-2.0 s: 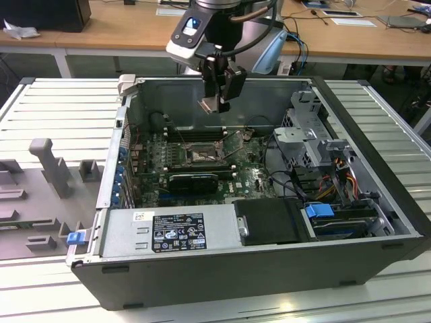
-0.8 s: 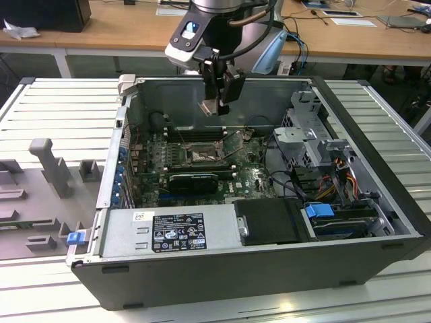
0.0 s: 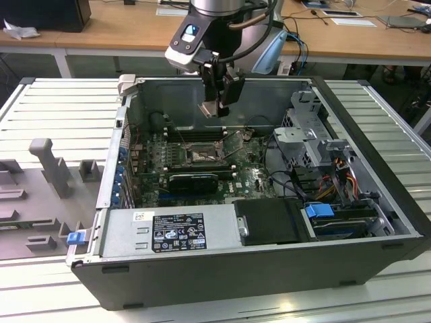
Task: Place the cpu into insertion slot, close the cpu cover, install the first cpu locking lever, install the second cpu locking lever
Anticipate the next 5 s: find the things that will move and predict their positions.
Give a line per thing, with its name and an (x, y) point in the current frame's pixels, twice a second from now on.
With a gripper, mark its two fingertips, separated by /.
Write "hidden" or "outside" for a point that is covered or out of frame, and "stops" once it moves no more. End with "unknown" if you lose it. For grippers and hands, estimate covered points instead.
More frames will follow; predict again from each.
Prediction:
silver square CPU: (213, 108) (213, 109) (212, 110) (212, 111) (212, 112) (212, 116) (213, 120) (213, 124) (212, 127) (211, 131) (209, 134)
gripper: (222, 124)/(211, 110) (222, 125)/(211, 111) (221, 125)/(211, 112) (221, 126)/(211, 113) (221, 128)/(211, 114) (220, 130)/(213, 116) (219, 135)/(213, 120) (218, 140)/(214, 125) (218, 144)/(214, 129) (217, 146)/(213, 132) (214, 151)/(211, 136)

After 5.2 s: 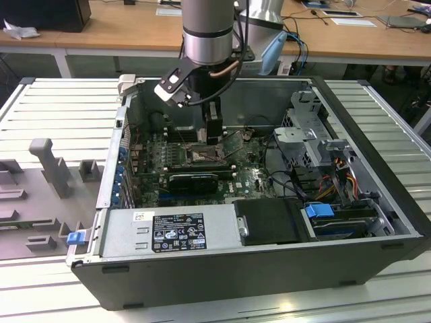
silver square CPU: (209, 136) (207, 140) (206, 143) (204, 147) (203, 149) stops
gripper: (212, 152)/(209, 138) (211, 155)/(208, 141) (208, 160)/(205, 146) (207, 162)/(204, 148) (206, 166)/(204, 152) stops

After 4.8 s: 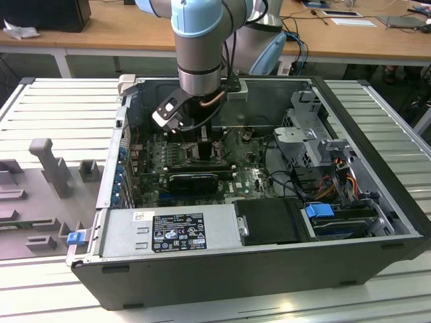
gripper: (205, 169)/(203, 153) (205, 170)/(204, 153) (205, 170)/(204, 154) (205, 166)/(204, 150) (205, 163)/(204, 153) (205, 158)/(205, 157) (205, 155)/(205, 155) (205, 153)/(205, 153) (208, 153)/(208, 153) stops

